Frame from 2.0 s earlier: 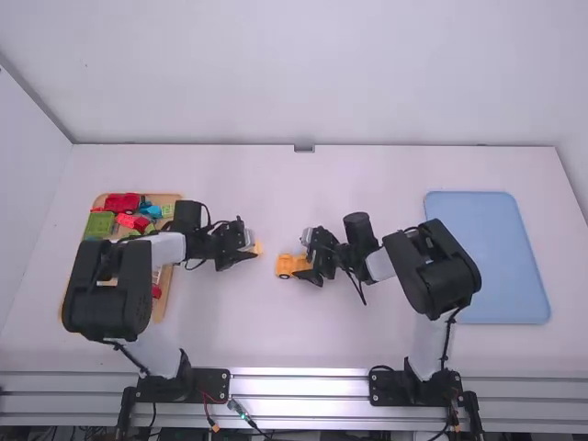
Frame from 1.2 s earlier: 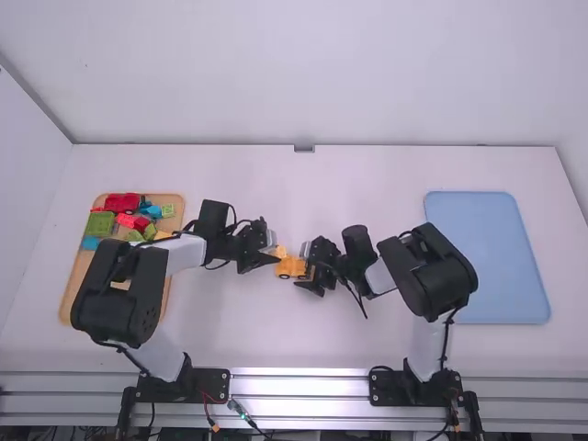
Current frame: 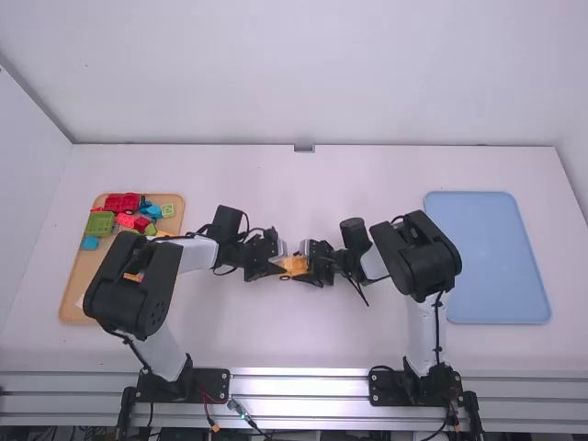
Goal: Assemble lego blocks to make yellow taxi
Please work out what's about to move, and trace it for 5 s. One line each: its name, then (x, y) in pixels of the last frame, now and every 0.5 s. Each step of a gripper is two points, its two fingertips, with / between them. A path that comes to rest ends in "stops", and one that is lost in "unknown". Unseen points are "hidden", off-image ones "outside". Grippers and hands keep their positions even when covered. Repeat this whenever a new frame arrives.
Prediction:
robot's left gripper: (285, 260)/(286, 270) (287, 261)/(287, 270) (285, 263)/(286, 273) (285, 262)/(286, 272) (285, 261)/(286, 271) (285, 259)/(285, 269) (284, 255)/(285, 274) (284, 258)/(285, 272) (286, 260)/(286, 272) (286, 257)/(287, 276) (290, 242)/(290, 258)

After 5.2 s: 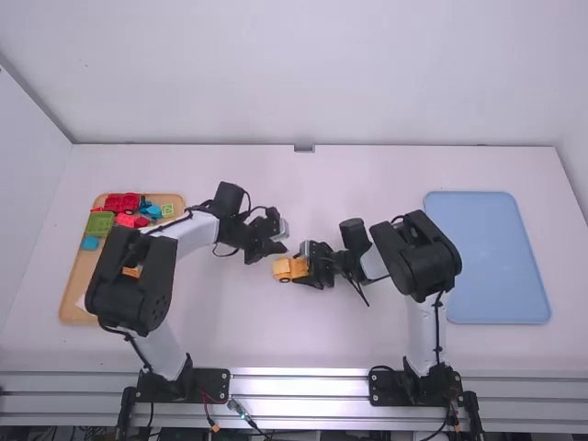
robot's left gripper: (287, 250)/(287, 250) (282, 259)/(282, 259) (280, 260)/(280, 260) (284, 259)/(284, 259) (284, 254)/(284, 254) (287, 261)/(287, 261) (285, 265)/(285, 265) (282, 269)/(282, 269) (282, 240)/(287, 274) (287, 250)/(288, 274) (290, 249)/(291, 273)

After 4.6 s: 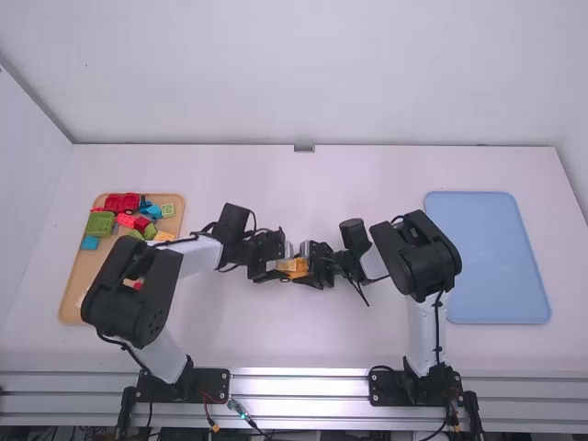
robot's left gripper: (288, 250)/(288, 275) (290, 250)/(291, 274) (290, 252)/(291, 274) (290, 258)/(290, 275) (290, 258)/(291, 269) (289, 259)/(290, 269) (287, 262)/(288, 272) (286, 256)/(288, 275) (287, 256)/(287, 257) (289, 267)/(289, 267) (288, 268)/(288, 268)

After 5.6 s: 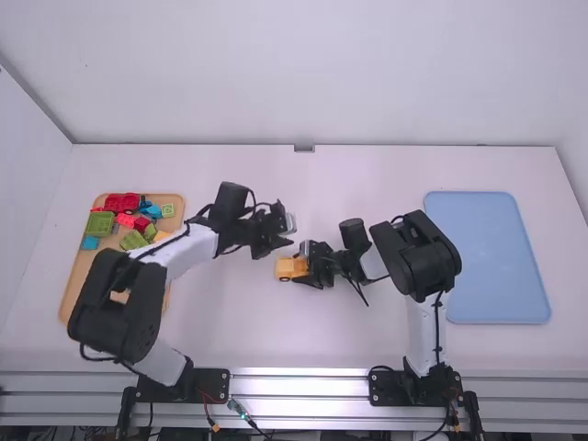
yellow sloped lego block: (164, 238) hidden (164, 238) (164, 238) (164, 238) (164, 238) (165, 238) (165, 239) (165, 239) (164, 235) (169, 213)
robot's left gripper: (291, 231)/(293, 241) (232, 196)/(260, 217) (156, 218)/(193, 217) (145, 213)/(180, 207) (147, 232)/(176, 209) (149, 238)/(172, 218) (157, 244)/(175, 226) (159, 250)/(175, 233) (163, 248)/(172, 237) (164, 242)/(171, 234) (160, 220)/(168, 213)
robot's right gripper: (293, 279)/(294, 258) (294, 283)/(298, 251) (313, 269)/(322, 236) (313, 255)/(324, 222) (313, 252)/(325, 218) (313, 250)/(325, 217) (313, 250)/(325, 217) (314, 251)/(325, 218) (314, 252)/(326, 218) (313, 251)/(325, 218) (300, 228)/(320, 199)

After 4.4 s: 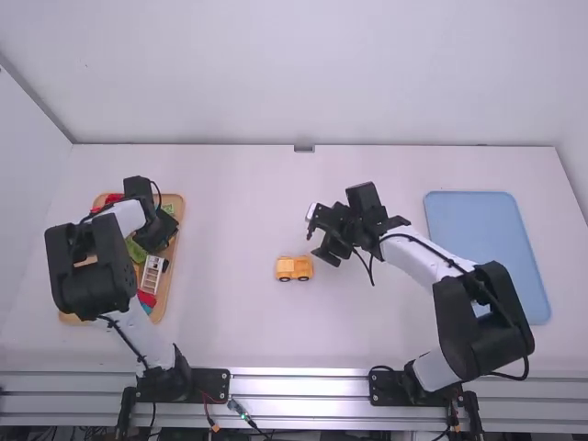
yellow sloped lego block: (164, 238) (164, 222) (192, 175) (268, 198) (282, 203) (281, 202) (284, 201) (292, 199) (299, 200) (310, 217) (332, 241)
robot's left gripper: (164, 243)/(171, 235) (161, 229)/(169, 222) (196, 181)/(206, 180) (272, 199)/(275, 208) (285, 204)/(286, 213) (286, 205)/(285, 214) (286, 205)/(286, 213) (285, 194)/(287, 222) (283, 196)/(288, 224) (277, 192)/(288, 216) (273, 186)/(288, 209)
robot's right gripper: (313, 252)/(325, 218) (304, 233)/(323, 203) (293, 200)/(313, 174) (296, 209)/(298, 180) (286, 214)/(282, 189) (282, 209)/(280, 192) (282, 205)/(281, 196) (282, 204)/(281, 196) (298, 196)/(299, 189) (304, 212)/(310, 207) (328, 235)/(337, 232)

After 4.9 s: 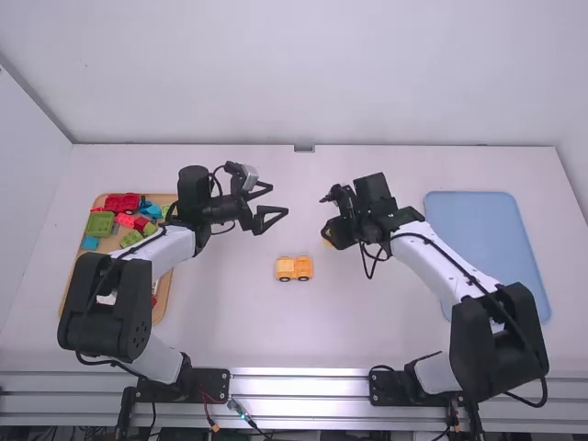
yellow sloped lego block: (330, 238) (342, 255) (341, 260) (336, 260) (337, 261) (339, 263) stops
robot's left gripper: (273, 187)/(288, 210) (270, 186)/(287, 208) (270, 188)/(287, 209) (269, 188)/(286, 209) (269, 188)/(286, 209) (269, 189)/(286, 209) (269, 189)/(286, 209) (269, 189)/(286, 209) (269, 187)/(286, 207) (266, 186)/(285, 207) (278, 201)/(285, 236)
robot's right gripper: (324, 233)/(333, 229) (338, 251)/(348, 251) (338, 251)/(348, 252) (332, 250)/(342, 254) (342, 255)/(346, 265) (344, 257)/(346, 267) (344, 248)/(347, 282) (339, 234)/(352, 268) (340, 195)/(370, 208) (357, 205)/(385, 191) (345, 244)/(348, 209)

